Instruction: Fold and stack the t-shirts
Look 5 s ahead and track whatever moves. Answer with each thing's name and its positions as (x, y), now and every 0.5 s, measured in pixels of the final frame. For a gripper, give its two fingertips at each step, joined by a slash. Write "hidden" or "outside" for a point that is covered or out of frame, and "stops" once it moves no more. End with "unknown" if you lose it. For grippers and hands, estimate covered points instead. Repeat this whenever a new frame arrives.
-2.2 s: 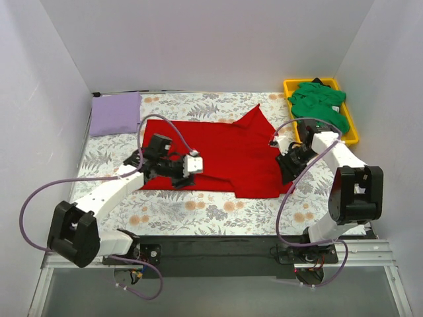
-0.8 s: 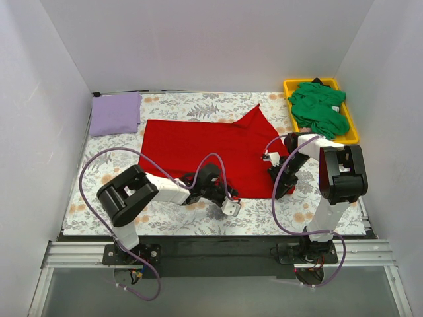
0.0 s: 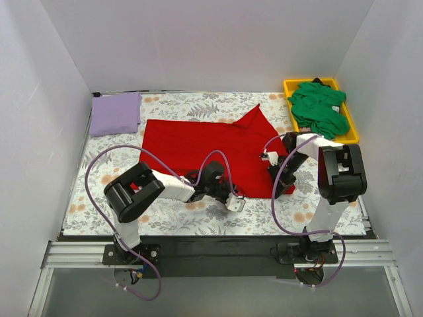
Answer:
red t-shirt: (217, 157) (217, 156) (217, 155) (217, 155) (217, 155) (217, 155) (217, 155) (214, 158) (212, 167) (211, 171) (211, 171)
robot's left gripper: (241, 195)/(241, 196) (243, 185)/(243, 186) (241, 163)/(241, 164) (239, 157)/(240, 158) (237, 156)/(237, 157) (233, 150)/(234, 151) (210, 145)/(212, 148) (167, 161)/(169, 163) (159, 176)/(161, 178) (163, 161)/(167, 164) (152, 134)/(159, 136)
robot's right gripper: (276, 197)/(276, 197) (271, 175)/(271, 175) (267, 160)/(267, 160) (266, 156)/(266, 156) (267, 155)/(267, 155) (266, 154)/(270, 153) (273, 162)/(274, 161) (279, 172)/(280, 171) (282, 187)/(283, 185) (275, 156)/(278, 154) (262, 132)/(266, 130)

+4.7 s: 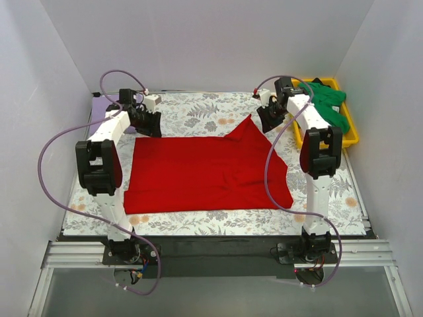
robot's left gripper: (154, 134)/(161, 136) (148, 134)/(156, 136) (146, 135)/(154, 136) (157, 135)/(161, 137) (228, 134)/(229, 142) (235, 137)/(236, 145) (240, 134)/(241, 141) (241, 134)/(241, 135) (230, 120)/(231, 122) (199, 115)/(206, 123) (146, 116)/(153, 123)
robot's right gripper: (263, 132)/(267, 130) (258, 130)/(263, 128) (254, 131)/(257, 129) (255, 132)/(255, 132) stops

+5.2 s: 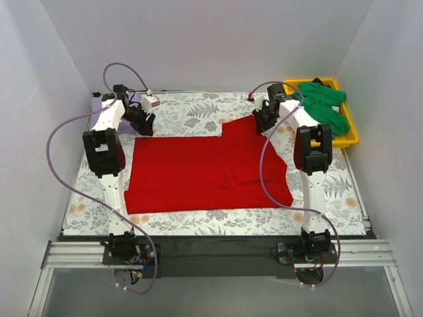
red t-shirt: (211, 170) (211, 170) (211, 170) (211, 170) (210, 171) (208, 173) (208, 178) (209, 184) stops
robot's left gripper: (148, 129)/(153, 135) (142, 136)/(146, 142) (139, 135)/(142, 141) (141, 139)/(141, 140) (138, 137)/(139, 138) (134, 141)/(134, 142) (130, 148)/(131, 149) (134, 168)/(134, 169) (135, 177)/(135, 178) (133, 174)/(133, 175) (132, 168)/(132, 169)
robot's right gripper: (258, 132)/(258, 132) (260, 133)/(260, 133) (260, 133)/(260, 133) (260, 133)/(260, 133) (264, 122)/(264, 122) (269, 131)/(269, 131) (274, 149)/(274, 149) (278, 170)/(278, 170) (278, 179)/(278, 179) (278, 174)/(278, 174) (276, 174)/(276, 174)

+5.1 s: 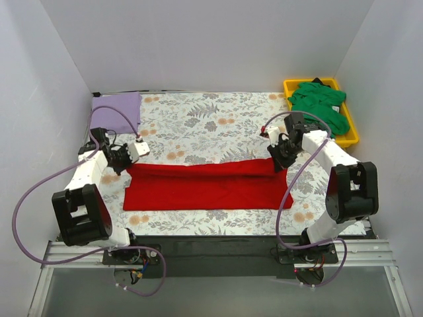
robot's left gripper: (131, 165)/(132, 166) (131, 163)/(132, 164) (132, 173)/(133, 174) (130, 169)/(132, 177) (196, 154)/(199, 163) (233, 162)/(239, 168) (237, 167)/(243, 171) (242, 170)/(243, 171) (240, 167)/(245, 170) (240, 169)/(245, 172) (242, 171)/(243, 171)
robot's right gripper: (276, 171)/(276, 171) (276, 172)/(276, 172) (276, 183)/(276, 183) (278, 186)/(281, 183) (274, 171)/(278, 169) (272, 171)/(278, 169) (273, 178)/(279, 177) (275, 177)/(276, 177) stops

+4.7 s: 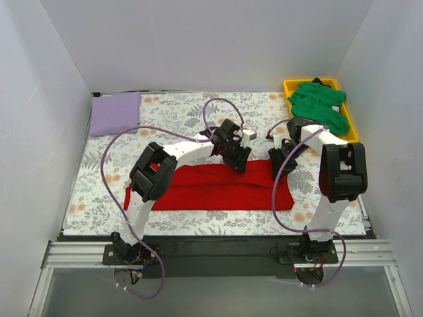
red t-shirt: (209, 187) (209, 187) (209, 187) (209, 187) (209, 187) (209, 186) (206, 167) (206, 154) (212, 160) (218, 167) (218, 167)
robot's left gripper: (240, 169)/(245, 172) (241, 172)/(242, 172) (239, 177)/(239, 177) (235, 186)/(236, 187) (229, 194)/(232, 195) (198, 153)/(203, 154) (156, 141)/(161, 141) (178, 169)/(181, 173) (189, 195)/(189, 198) (194, 184)/(197, 193) (176, 204)/(175, 217)
robot's right gripper: (273, 179)/(277, 178) (276, 179)/(276, 179) (277, 182)/(277, 182) (277, 184)/(278, 183) (266, 179)/(266, 178) (264, 182)/(265, 182) (246, 117)/(247, 117) (253, 89)/(255, 87) (260, 124)/(262, 122) (245, 126)/(246, 125) (229, 135)/(230, 135)

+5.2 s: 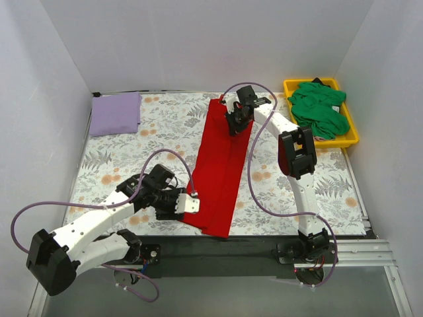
red t-shirt: (218, 167) (218, 167) (218, 167) (218, 167) (217, 167) (216, 167) (216, 167) (217, 163) (222, 154) (223, 151) (223, 151)
robot's left gripper: (177, 204)/(176, 217) (182, 211)/(179, 220) (181, 211)/(180, 215) (180, 214)/(179, 215) (174, 218)/(174, 219) (180, 215)/(179, 222) (198, 200)/(198, 206) (195, 194)/(197, 199) (193, 189)/(196, 194) (193, 195)/(192, 203) (192, 198)/(191, 205)
robot's right gripper: (231, 134)/(231, 134) (232, 133)/(232, 133) (232, 133)/(232, 133) (232, 133)/(232, 133) (232, 133)/(232, 133) (228, 135)/(231, 133) (231, 130)/(232, 129) (231, 145)/(232, 144) (236, 131)/(239, 127) (235, 162)/(240, 147) (237, 210)/(238, 197)

